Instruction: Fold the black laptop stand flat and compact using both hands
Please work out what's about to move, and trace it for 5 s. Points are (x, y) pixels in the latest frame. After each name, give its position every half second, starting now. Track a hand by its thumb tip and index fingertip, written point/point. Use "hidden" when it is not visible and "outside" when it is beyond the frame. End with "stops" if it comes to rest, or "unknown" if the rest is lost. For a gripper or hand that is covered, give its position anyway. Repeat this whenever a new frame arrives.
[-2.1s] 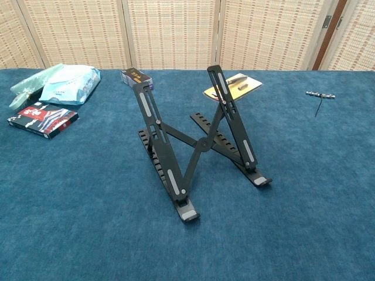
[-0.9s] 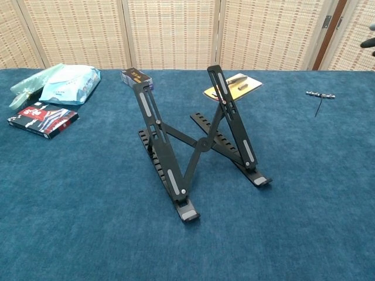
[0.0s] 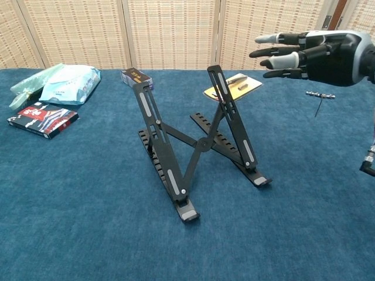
black laptop stand: (199, 145) (199, 145) (195, 151) (199, 159) (205, 163) (208, 165) (211, 167) (211, 167) (214, 170) (218, 172) (220, 173)
right robot hand: (261, 63)/(255, 40) (226, 66)/(221, 46) (220, 63)/(208, 44) (266, 68)/(230, 38) (322, 94)/(262, 51) (322, 103)/(260, 55) (320, 117)/(257, 63) (290, 125)/(242, 80) (289, 138)/(242, 102) (296, 138)/(248, 105) (328, 91)/(269, 56)

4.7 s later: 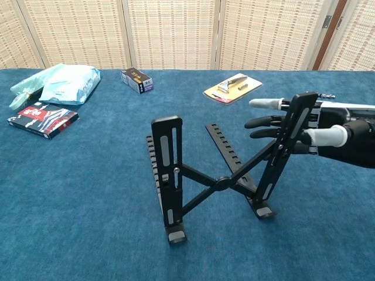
black laptop stand: (220, 173) (220, 173) (220, 173) (220, 173) (221, 176) (221, 177) (217, 174) (208, 168) (200, 174) (199, 180) (199, 180)
left robot hand: outside (0, 184)/(53, 112) (35, 224)/(103, 151) (79, 240)/(153, 172) (95, 259)/(172, 188) (87, 232)/(154, 162) (54, 190)/(109, 118) (32, 166)/(81, 93) (43, 157)/(90, 92) (77, 157)/(120, 103) (103, 162)/(139, 110)
right robot hand: (299, 137)/(250, 103) (347, 60)/(281, 24) (371, 18)/(301, 2) (374, 15)/(312, 0) (374, 34)/(320, 0) (358, 68)/(302, 25) (303, 98)/(259, 52) (258, 92)/(237, 50) (257, 91)/(234, 32) (295, 144)/(243, 78) (287, 163)/(242, 100)

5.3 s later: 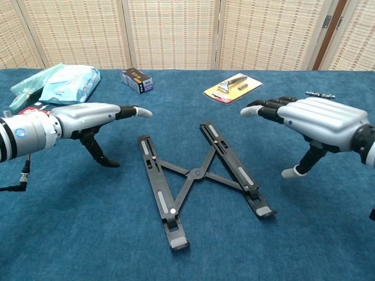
black laptop stand: (199, 180) (199, 180) (199, 180) (194, 179) (189, 178) (184, 176) (183, 175) (186, 178) stops
left robot hand: (119, 165)/(151, 115) (125, 166)/(156, 117) (129, 169)/(157, 119) (135, 171)/(161, 121) (139, 171)/(163, 122) (141, 172)/(164, 124) (147, 175)/(170, 127) (149, 174)/(173, 126) (127, 158)/(152, 109) (91, 143)/(114, 90) (84, 144)/(107, 90)
right robot hand: (282, 174)/(241, 112) (271, 183)/(233, 122) (261, 186)/(223, 126) (254, 186)/(217, 126) (246, 186)/(211, 124) (236, 183)/(203, 120) (226, 177)/(195, 113) (219, 169)/(189, 103) (228, 162)/(187, 100) (241, 159)/(174, 121) (241, 178)/(169, 157)

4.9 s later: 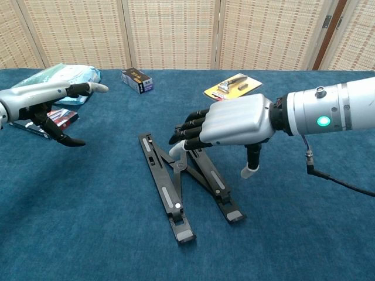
black laptop stand: (187, 179) (186, 179) (182, 180) (173, 180) (173, 180) (171, 179) (165, 179) (159, 176) stops
left robot hand: (84, 143)/(107, 90) (84, 145)/(106, 91) (82, 145)/(104, 91) (79, 146)/(100, 93) (77, 147)/(98, 94) (77, 145)/(97, 92) (76, 145)/(97, 92) (76, 147)/(97, 93) (77, 145)/(98, 91) (74, 139)/(96, 85) (31, 127)/(49, 68)
right robot hand: (243, 176)/(171, 154) (234, 187)/(160, 170) (226, 194)/(150, 182) (216, 197)/(139, 183) (215, 201)/(138, 191) (211, 202)/(132, 194) (198, 201)/(125, 194) (182, 199)/(115, 191) (180, 194)/(114, 182) (226, 159)/(163, 119) (369, 114)/(327, 47)

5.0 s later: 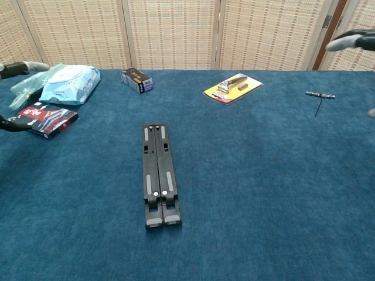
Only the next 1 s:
robot's left hand: (35, 94) outside outside
robot's right hand: (355, 73) outside outside

